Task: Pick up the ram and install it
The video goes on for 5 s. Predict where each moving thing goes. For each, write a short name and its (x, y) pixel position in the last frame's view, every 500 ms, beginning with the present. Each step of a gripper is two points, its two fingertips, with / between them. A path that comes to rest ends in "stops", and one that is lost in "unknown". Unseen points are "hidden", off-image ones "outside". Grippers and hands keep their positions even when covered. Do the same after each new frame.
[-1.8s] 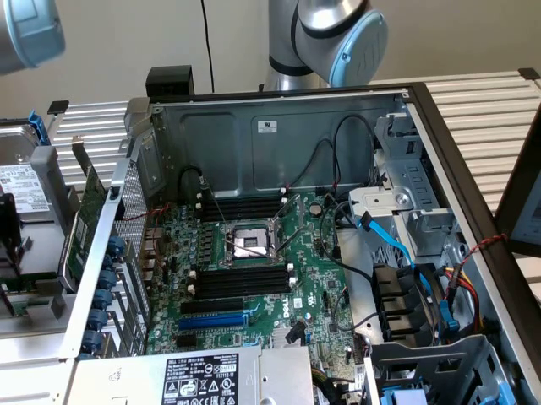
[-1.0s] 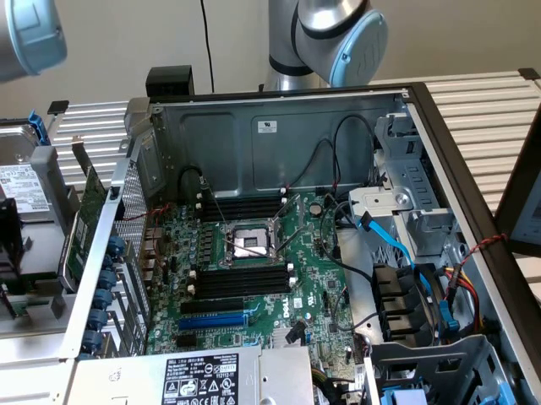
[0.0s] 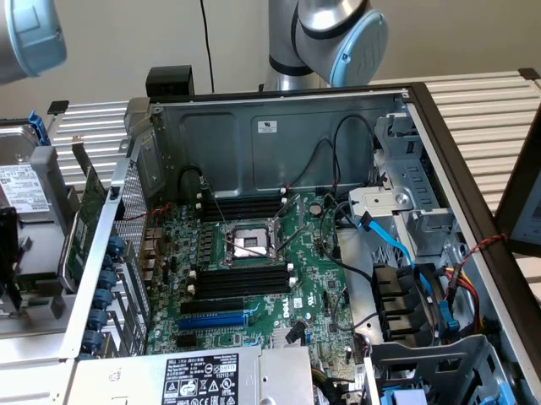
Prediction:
green RAM stick: (3, 307) (1, 299) (0, 289) (0, 277) (0, 265) (0, 251) (0, 236) (0, 221) (0, 207) (2, 188) (13, 175)
black two-finger gripper: (16, 307)/(18, 303) (8, 298)/(9, 293) (3, 292)/(4, 288) outside outside outside outside outside (5, 206)/(8, 201) (12, 187)/(14, 182) (25, 174)/(28, 169)

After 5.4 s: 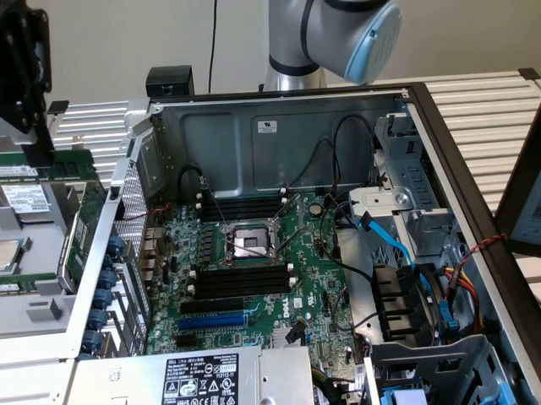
green RAM stick: (26, 167) (49, 163) (71, 160) (94, 157) (117, 155) (139, 153) (163, 148) (185, 145) (204, 142) (212, 138) (217, 138)
black two-finger gripper: (40, 166)/(42, 161) (61, 163)/(64, 158) (84, 160)/(86, 155) (108, 157)/(109, 152) (131, 154)/(133, 149) (155, 152)/(156, 147) (179, 148)/(180, 143) (201, 144)/(202, 139) (219, 141)/(220, 136) (227, 138)/(228, 133) (232, 137)/(233, 132)

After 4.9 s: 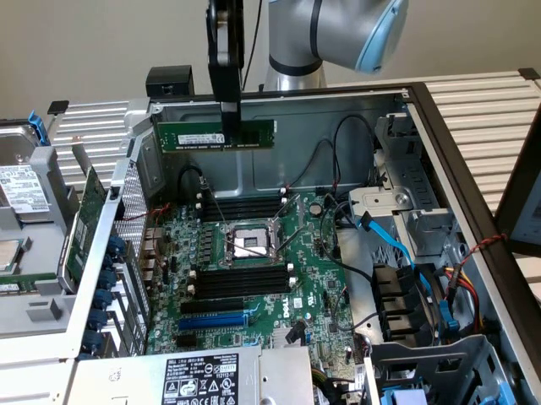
green RAM stick: (216, 136) (218, 144) (220, 151) (226, 155) (236, 157) (239, 162) (240, 167) (241, 172) (242, 178) (242, 185) (242, 192)
black two-finger gripper: (232, 136)/(232, 131) (232, 144)/(233, 139) (235, 150)/(235, 145) (241, 154)/(241, 149) (251, 157)/(251, 151) (254, 161)/(254, 156) (254, 166)/(254, 161) (255, 171)/(255, 166) (256, 177)/(256, 172) (256, 184)/(256, 180) (257, 192)/(257, 187)

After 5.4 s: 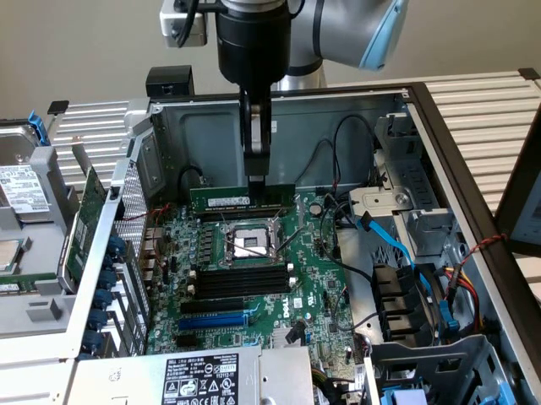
green RAM stick: (243, 198) (242, 205) (240, 213) (239, 220) (239, 226) (240, 232) (240, 237) (240, 243) (240, 248) (241, 252) (241, 255)
black two-finger gripper: (257, 197)/(257, 193) (255, 205)/(255, 200) (254, 212)/(254, 207) (252, 219)/(252, 215) (252, 225)/(252, 221) (252, 231)/(252, 226) (252, 237)/(252, 232) (252, 242)/(252, 238) (252, 247)/(252, 243) (253, 250)/(253, 246) (253, 253)/(253, 249)

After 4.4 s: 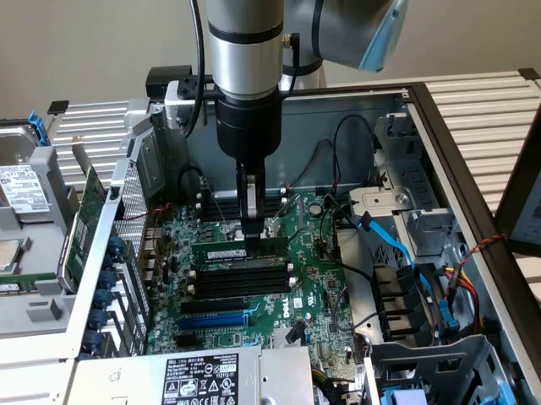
green RAM stick: (241, 251) (241, 254) (241, 257) (241, 258) (241, 260) (241, 263) (241, 265) (241, 266) stops
black two-finger gripper: (253, 250)/(253, 246) (253, 253)/(253, 249) (253, 255)/(253, 251) (253, 256)/(253, 252) (253, 259)/(253, 254) (253, 261)/(253, 257) (253, 263)/(253, 259) (253, 265)/(253, 261) stops

